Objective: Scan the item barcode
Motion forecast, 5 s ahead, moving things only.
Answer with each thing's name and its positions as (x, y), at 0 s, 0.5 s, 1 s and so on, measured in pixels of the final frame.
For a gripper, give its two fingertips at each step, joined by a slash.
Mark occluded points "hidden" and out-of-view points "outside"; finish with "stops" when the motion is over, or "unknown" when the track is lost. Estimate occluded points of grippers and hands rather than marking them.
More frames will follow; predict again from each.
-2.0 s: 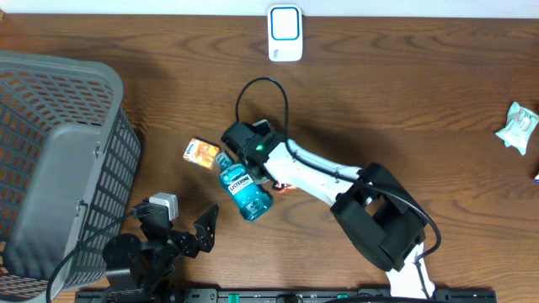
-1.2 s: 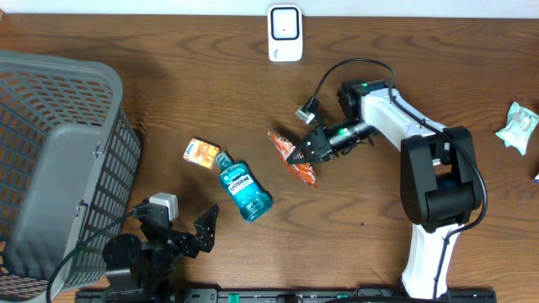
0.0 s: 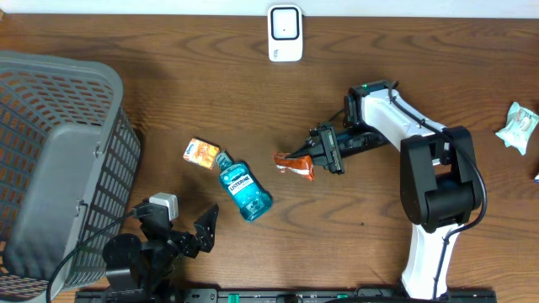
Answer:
red snack bar wrapper: (295, 165) (293, 163) (299, 141) (306, 87) (294, 44) (291, 36) (348, 67) (472, 103) (502, 107) stops
robot's right gripper: (287, 161)/(287, 161) (287, 162)/(287, 162) (301, 150)/(301, 150) (317, 67)/(317, 67) (310, 22)/(310, 22) (303, 10)/(303, 10) (378, 60)/(378, 60) (517, 87)/(525, 98) (487, 47)/(521, 76) (312, 83)/(351, 86) (225, 162)/(259, 144)

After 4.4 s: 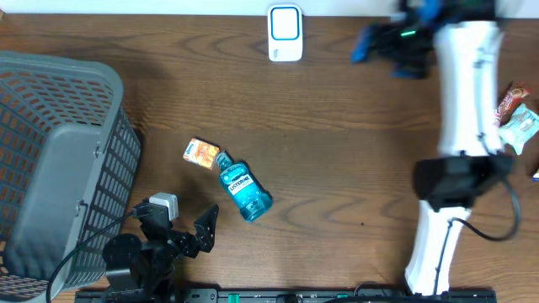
blue Listerine bottle: (244, 188) (244, 188) (245, 187) (251, 182) (274, 160) (294, 145) (300, 141) stops
robot's right gripper: (344, 63)/(383, 74) (233, 149)/(268, 133) (218, 196)/(246, 170) (240, 194)/(257, 179) (269, 170)/(283, 159) (294, 151)/(302, 146) (294, 150)/(308, 142) (294, 152)/(311, 142) (288, 146)/(313, 134) (296, 128)/(338, 109) (300, 144)/(339, 130)

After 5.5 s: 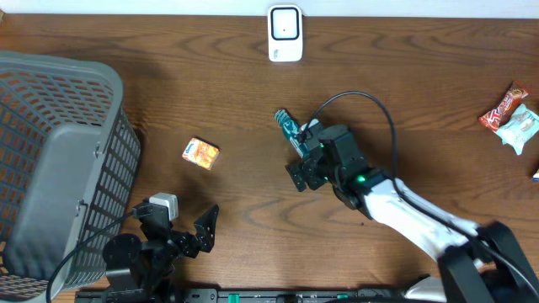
red snack bar wrapper: (504, 106) (504, 106) (504, 106) (504, 106) (504, 106) (504, 106) (504, 106) (504, 106) (504, 106) (504, 106) (520, 116)
blue Listerine bottle: (300, 141) (300, 142) (300, 140) (295, 138) (294, 116) (291, 68) (290, 27) (298, 15) (340, 20) (432, 49) (503, 104)
robot's right gripper: (288, 167)/(319, 146) (301, 166)/(313, 158) (309, 166)/(317, 161) (303, 169)/(312, 162) (301, 171)/(308, 161) (300, 83)/(309, 75) (306, 31)/(312, 23) (309, 29)/(311, 21) (351, 27)/(353, 18) (458, 77)/(467, 69) (486, 109)/(530, 107)

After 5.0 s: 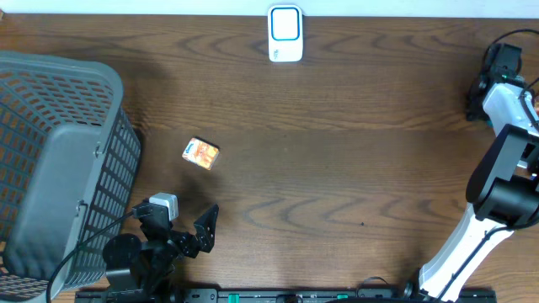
orange tissue pack: (200, 153) (200, 153) (200, 153) (200, 153) (199, 153) (198, 152) (222, 160) (262, 172) (302, 183) (300, 116) (299, 48)
robot's right gripper: (486, 109)/(530, 107) (355, 58)/(387, 58) (218, 132)/(243, 122) (200, 145)/(224, 150) (198, 147)/(219, 155) (206, 155)/(209, 156) (246, 165)/(246, 165) (316, 185)/(316, 185) (314, 183)/(314, 183) (308, 119)/(308, 119) (307, 46)/(307, 46)

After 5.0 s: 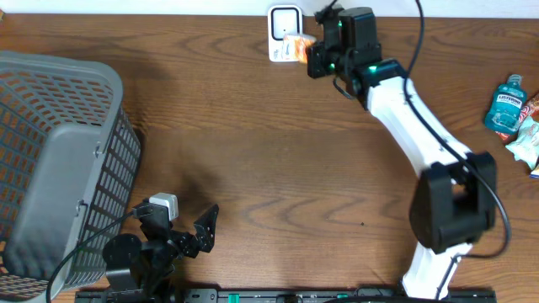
orange tissue pack: (299, 48) (291, 29) (291, 20) (379, 29) (438, 61) (477, 92) stops
robot's right gripper: (307, 46)/(307, 46) (298, 12)/(298, 12) (302, 23)/(302, 23) (400, 33)/(400, 33) (489, 84)/(494, 85) (458, 58)/(499, 69) (501, 12)/outside (516, 74)/outside (499, 117)/outside (456, 139)/(526, 143) (422, 156)/(480, 156)

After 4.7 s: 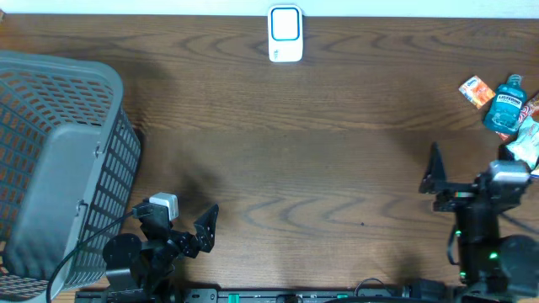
robot's left gripper: (179, 199)/(216, 207) (179, 199)/(216, 207) (179, 199)/(216, 207) (179, 199)/(216, 207) (179, 199)/(216, 207) (179, 199)/(216, 207) (176, 196)/(214, 204) (146, 172)/(189, 173) (133, 174)/(179, 171) stops
robot's right gripper: (434, 142)/(497, 143) (413, 160)/(471, 158) (405, 161)/(458, 162) (402, 170)/(453, 171) (409, 170)/(459, 173) stops

